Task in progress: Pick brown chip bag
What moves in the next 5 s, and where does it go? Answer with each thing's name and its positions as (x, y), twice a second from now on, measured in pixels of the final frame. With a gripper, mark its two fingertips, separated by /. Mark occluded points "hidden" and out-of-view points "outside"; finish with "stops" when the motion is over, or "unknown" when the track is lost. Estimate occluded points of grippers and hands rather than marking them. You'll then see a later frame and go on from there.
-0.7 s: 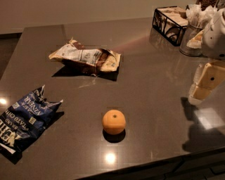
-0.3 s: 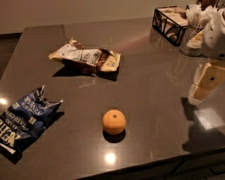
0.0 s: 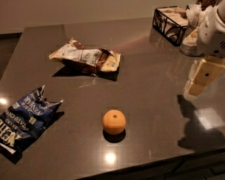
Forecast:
brown chip bag: (86, 59) (86, 59) (86, 59) (86, 59) (86, 59) (86, 59) (86, 59) (86, 59) (88, 57) (89, 54) (87, 46)
robot gripper: (188, 98)/(184, 42) (172, 92)/(167, 40) (155, 85)/(150, 39) (136, 78)/(132, 35) (119, 73)/(118, 35) (104, 71)/(105, 38) (95, 72)/(98, 41) (91, 71)/(94, 45) (93, 66)/(95, 51) (96, 58)/(97, 51) (97, 46)/(98, 41)

